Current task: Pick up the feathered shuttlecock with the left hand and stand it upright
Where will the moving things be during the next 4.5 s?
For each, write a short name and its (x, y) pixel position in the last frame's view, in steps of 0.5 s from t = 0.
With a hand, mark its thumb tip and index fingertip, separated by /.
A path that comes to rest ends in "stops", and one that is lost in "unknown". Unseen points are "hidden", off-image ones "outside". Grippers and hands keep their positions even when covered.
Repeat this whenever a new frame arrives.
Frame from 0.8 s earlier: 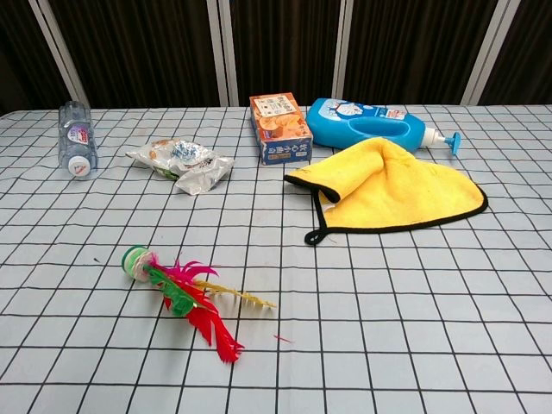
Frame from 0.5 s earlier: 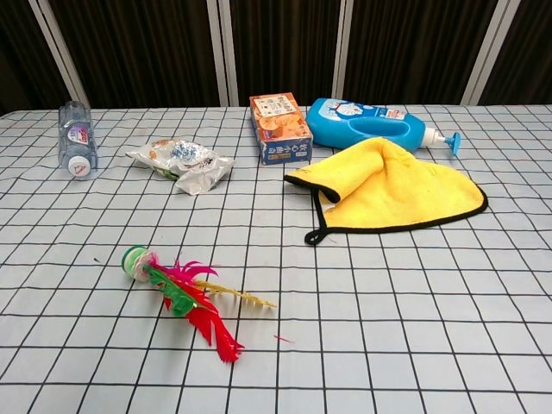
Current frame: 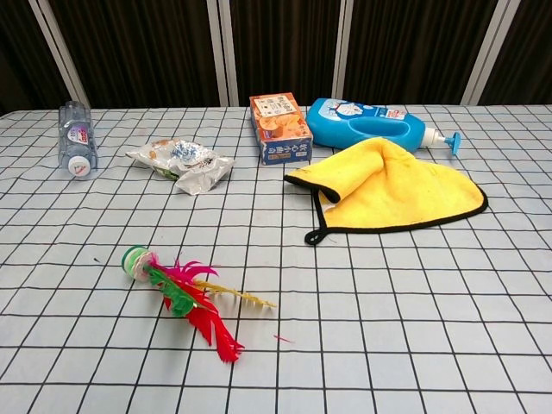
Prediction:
feathered shuttlecock: (184, 293) (184, 293) (184, 293) (182, 294) (171, 263) (141, 226) (138, 215) (139, 223) (138, 221) (126, 221)
left robot hand: outside outside (177, 319)/(193, 300) (183, 304)/(188, 299) (161, 251)/(165, 247) (121, 201)/(124, 196) (109, 190)/(113, 180) (113, 199)/(117, 190) (107, 199)/(114, 190) (76, 225)/(113, 126)

